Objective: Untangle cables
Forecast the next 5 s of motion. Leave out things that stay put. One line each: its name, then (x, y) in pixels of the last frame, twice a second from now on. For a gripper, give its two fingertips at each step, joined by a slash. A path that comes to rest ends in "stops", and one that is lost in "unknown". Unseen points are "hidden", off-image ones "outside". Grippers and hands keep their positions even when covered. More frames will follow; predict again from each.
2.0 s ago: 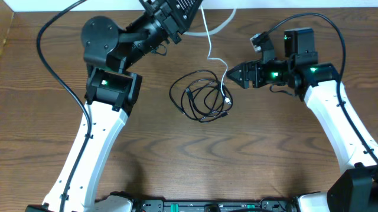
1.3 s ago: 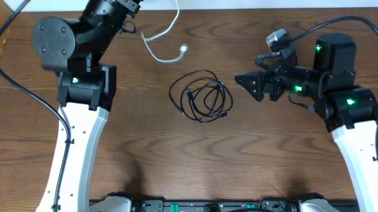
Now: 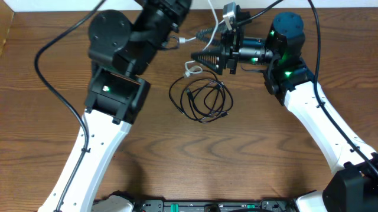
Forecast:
white cable: (202, 39) (212, 61) (252, 65) (326, 57) (342, 60) (345, 58) (342, 63) (344, 69) stops
black cable: (206, 99) (206, 99) (206, 99) (206, 99) (206, 99) (206, 99) (206, 99) (206, 99) (206, 99) (206, 99) (205, 92)
robot's left gripper: outside (182, 10)/(183, 8) (162, 35)/(179, 24) (164, 42)/(182, 32) (166, 43)/(183, 34) (167, 46)/(183, 38) (167, 49)/(184, 43) (183, 77)/(199, 80) (190, 83)/(202, 90) (186, 85)/(197, 92) (186, 86)/(187, 87)
robot's right gripper: (193, 55)/(196, 40) (202, 64)/(202, 64) (242, 39)/(242, 39) outside outside (342, 41)/(363, 59) (320, 46)/(339, 65) (291, 44)/(310, 52) (267, 58)/(288, 60) (265, 59)/(286, 60) (265, 59)/(286, 61)

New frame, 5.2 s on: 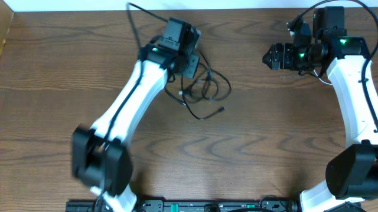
black cable: (196, 90) (196, 54) (195, 43) (193, 37) (190, 51) (186, 65) (201, 63) (218, 60) (266, 68) (311, 85) (357, 103)
black cable: (204, 87) (186, 71) stops
robot's left gripper: (188, 62)/(189, 63) (195, 19)/(196, 19) outside outside outside outside outside (149, 21)/(161, 5) (148, 22)/(162, 9) (146, 27)/(162, 15) (146, 31)/(162, 19)
robot's right gripper: (263, 59)/(285, 61) (250, 63)/(271, 63) (249, 62)/(269, 62) (249, 62)/(271, 62) (235, 47)/(249, 43) (191, 74)/(199, 52) (177, 64)/(177, 64) (224, 14)/(224, 14) outside outside outside

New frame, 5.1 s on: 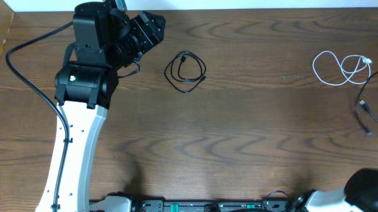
black cable: (366, 106) (357, 86) (357, 87) stops
black cable: (186, 71) (186, 71) (186, 71) (186, 71) (186, 71) (189, 80) (194, 92) (184, 75) (188, 75) (219, 51) (282, 45)
robot's left gripper: (146, 33)/(162, 21) (146, 36)/(162, 24) (155, 48)/(173, 43) (160, 54)/(177, 56) (163, 61)/(178, 65) (171, 82)/(172, 82) (177, 79)/(178, 79) (176, 47)/(177, 47) (183, 47)/(184, 47) (188, 51)/(191, 50) (183, 51)/(189, 50)
robot's right gripper: outside outside (341, 37)/(361, 57) (289, 48)/(315, 60) (284, 57)/(312, 66) (275, 59)/(303, 66) (240, 53)/(265, 55) (224, 50)/(247, 49) (200, 56)/(215, 43) (212, 31)/(212, 31) (329, 18)/(329, 18)

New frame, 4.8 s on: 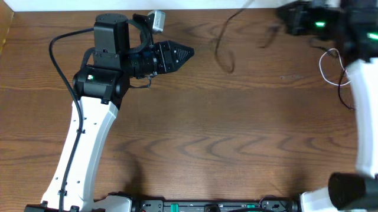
white cable: (347, 69) (354, 74) (351, 75) (351, 75) (350, 74) (350, 74) hidden hidden hidden (350, 74) (350, 74)
black cable: (237, 37) (350, 58) (352, 69) (346, 69) (340, 68) stops
robot's left gripper: (186, 52)/(192, 51) (180, 50)/(186, 49) (177, 51)/(184, 50) (177, 52)/(184, 50) (157, 57)/(179, 51) (145, 61)/(172, 53) stops
robot's right gripper: (283, 11)/(283, 11) outside outside outside (327, 40)/(354, 55) (277, 46)/(310, 50) (294, 63)/(334, 66) (300, 56)/(342, 59) (292, 83)/(331, 80) (276, 116)/(311, 110) (272, 121)/(305, 116)

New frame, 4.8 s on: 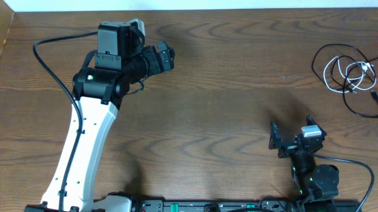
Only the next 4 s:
robot's left gripper: (144, 61)/(172, 53) (144, 61)/(172, 53) (122, 92)/(154, 85) (86, 114)/(120, 103) (92, 114)/(122, 105) (97, 124)/(126, 115) stops

